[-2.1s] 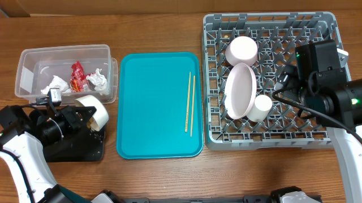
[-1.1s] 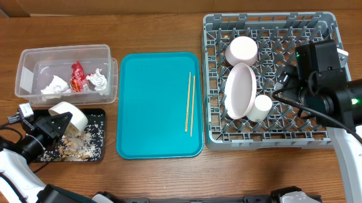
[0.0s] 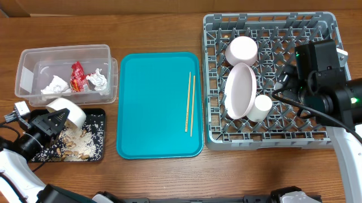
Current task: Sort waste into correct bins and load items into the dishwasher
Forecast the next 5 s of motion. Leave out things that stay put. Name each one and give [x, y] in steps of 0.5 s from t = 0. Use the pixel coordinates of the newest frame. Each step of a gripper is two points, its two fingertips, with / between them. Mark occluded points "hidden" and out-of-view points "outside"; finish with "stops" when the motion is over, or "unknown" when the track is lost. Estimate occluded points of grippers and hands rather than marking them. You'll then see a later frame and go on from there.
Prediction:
white bowl: [66, 113] [67, 108] [67, 107] [69, 106] [68, 107] [68, 109] [86, 100] [122, 99] [133, 104] [136, 109] [142, 107]
robot's left gripper: [68, 110]/[68, 110] [69, 108]/[69, 108] [68, 106]/[68, 106] [69, 106]/[69, 106] [69, 105]/[69, 105] [69, 109]/[69, 109] [89, 97]/[89, 97] [135, 97]/[135, 97] [150, 107]/[151, 107] stops

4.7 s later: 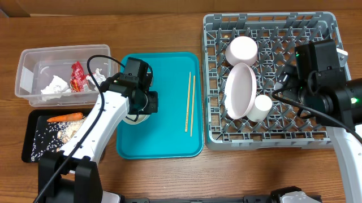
white bowl: [136, 109] [147, 106] [148, 106] [148, 106] [148, 106] [150, 102] [155, 94] [166, 97] [178, 99] [180, 99] [177, 97]
robot's left gripper: [150, 107]/[150, 107] [151, 106]/[152, 105] [131, 104]/[140, 103] [128, 106]/[137, 105] [129, 109]/[136, 108] [134, 113]/[134, 113] [137, 95]/[137, 95] [161, 98]/[161, 98] [162, 100]/[162, 100] [162, 99]/[162, 99] [160, 97]/[160, 97]
robot's right gripper: [288, 79]/[323, 95] [288, 79]/[323, 95] [288, 79]/[323, 95] [288, 79]/[323, 95] [288, 79]/[323, 95] [288, 79]/[323, 95] [288, 79]/[324, 95] [287, 74]/[322, 90] [260, 73]/[288, 87] [219, 89]/[228, 91] [203, 98]/[207, 99]

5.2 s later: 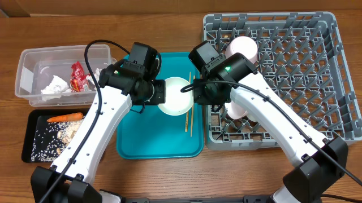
white bowl: [175, 96] [175, 95] [176, 95] [177, 95] [180, 92] [193, 64] [248, 43] hidden [332, 36] [321, 34] [309, 44]
robot's left gripper: [157, 96]/[157, 96] [155, 96]/[155, 96] [159, 96]/[159, 96] [161, 96]/[161, 96] [158, 97]/[169, 96] [157, 82]/[174, 81] [151, 82]/[174, 82] [147, 80]/[176, 80] [130, 73]/[161, 72] [118, 74]/[146, 69] [116, 78]/[144, 72]
robot's right gripper: [200, 99]/[207, 99] [189, 96]/[200, 96] [191, 95]/[196, 95] [193, 95]/[197, 95] [197, 93]/[197, 93] [211, 74]/[211, 74] [280, 40]/[280, 40] [340, 46]/[340, 46] [342, 42]/[342, 42] [324, 39]/[324, 39] [314, 51]/[314, 51]

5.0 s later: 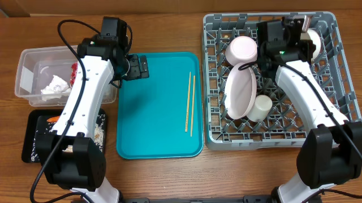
white bowl: [309, 44] [307, 50] [307, 52] [306, 54] [303, 54] [296, 57] hidden hidden [286, 68] [281, 69] [277, 70]
robot's right gripper: [314, 51]/[314, 51] [314, 54]/[314, 54] [314, 57]/[314, 57] [313, 59]/[313, 59] [308, 60]/[308, 60] [294, 61]/[303, 60] [279, 64]/[296, 62] [288, 55]/[300, 56] [310, 61]/[310, 61] [297, 66]/[297, 66] [285, 64]/[285, 64]

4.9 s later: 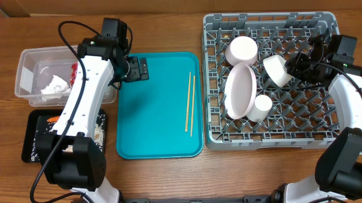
robot's right gripper: [285, 64]/[285, 64] [294, 58]/[294, 58] [290, 71]/[290, 71] [292, 61]/[292, 62] [281, 81]/[281, 81] [274, 60]/[274, 60] [203, 92]/[203, 92] [181, 111]/[182, 111] [181, 98]/[185, 98] [183, 97]/[190, 97] [187, 91]/[194, 92]

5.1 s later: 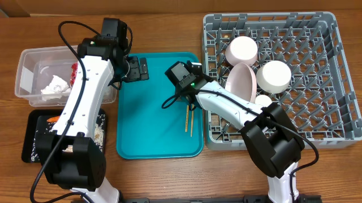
wooden chopstick: [188, 101] [188, 101] [188, 101] [188, 101] [188, 102] [187, 102] [187, 102] [187, 102] [186, 101] [185, 98] [187, 89]
robot's left gripper: [116, 80]/[144, 75] [116, 80]/[144, 75] [116, 78]/[144, 73] [113, 78]/[141, 72] [71, 87]/[96, 72] stops
robot's right gripper: [186, 91]/[194, 92] [186, 92]/[193, 93] [185, 94]/[193, 95] [184, 95]/[191, 95] [184, 95]/[190, 96] [182, 95]/[188, 96] [183, 95]/[190, 96] [184, 98]/[190, 98] [187, 98]/[187, 98] [187, 98]/[187, 98] [185, 80]/[185, 80]

